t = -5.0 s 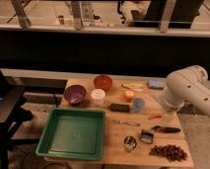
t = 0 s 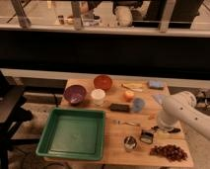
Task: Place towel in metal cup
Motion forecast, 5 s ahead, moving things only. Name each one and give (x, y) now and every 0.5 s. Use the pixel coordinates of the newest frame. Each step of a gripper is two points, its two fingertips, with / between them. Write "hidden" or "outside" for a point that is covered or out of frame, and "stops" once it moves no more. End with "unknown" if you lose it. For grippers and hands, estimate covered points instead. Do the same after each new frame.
robot's right gripper: (158, 141)/(155, 118) (156, 128)/(153, 107) (158, 119)/(157, 99) (158, 115)/(158, 96) (157, 112)/(157, 93) (161, 111)/(161, 92) (160, 109)/(160, 91) (159, 108)/(160, 90) (160, 106)/(161, 89) (163, 106)/(165, 90) (161, 108)/(163, 91)

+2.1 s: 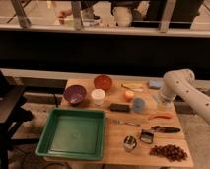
robot's right gripper: (158, 112)/(157, 93) (161, 110)/(161, 92) (159, 109)/(160, 91) (159, 107)/(159, 90) (160, 106)/(162, 89) (162, 107)/(164, 91) (161, 107)/(163, 91) (162, 107)/(164, 91) (161, 108)/(163, 93) (160, 107)/(161, 94) (159, 107)/(160, 95)

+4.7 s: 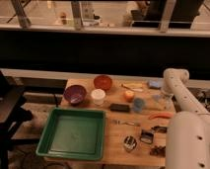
light blue towel: (162, 101) (162, 102) (162, 103) (163, 106) (164, 108) (166, 110) (168, 111) (167, 114) (164, 118) (161, 121) (157, 125)
robot's right gripper: (160, 108)/(161, 95) (159, 106)/(160, 96) (160, 101)/(160, 100) (160, 102)/(160, 101) (163, 105)/(163, 104) (161, 107)/(161, 105) (166, 108)/(166, 107) (165, 113)/(165, 112) (166, 117)/(165, 115) (162, 122)/(161, 120) (160, 126)/(159, 124)

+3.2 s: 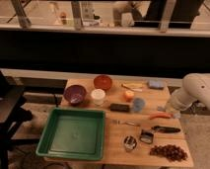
light blue towel: (169, 112) (166, 116) (163, 119) (159, 123) (156, 126) (153, 130) (149, 133) (146, 137) (142, 141) (140, 143) (140, 142)
robot's right gripper: (166, 109)/(166, 108) (166, 114)/(165, 113) (164, 119)/(164, 117) (163, 123)/(162, 121) (159, 129)/(159, 127) (154, 133)/(154, 131) (148, 136)/(147, 134) (141, 138)/(140, 137) (137, 142)/(136, 139) (139, 142)/(136, 136) (136, 140)/(135, 139)

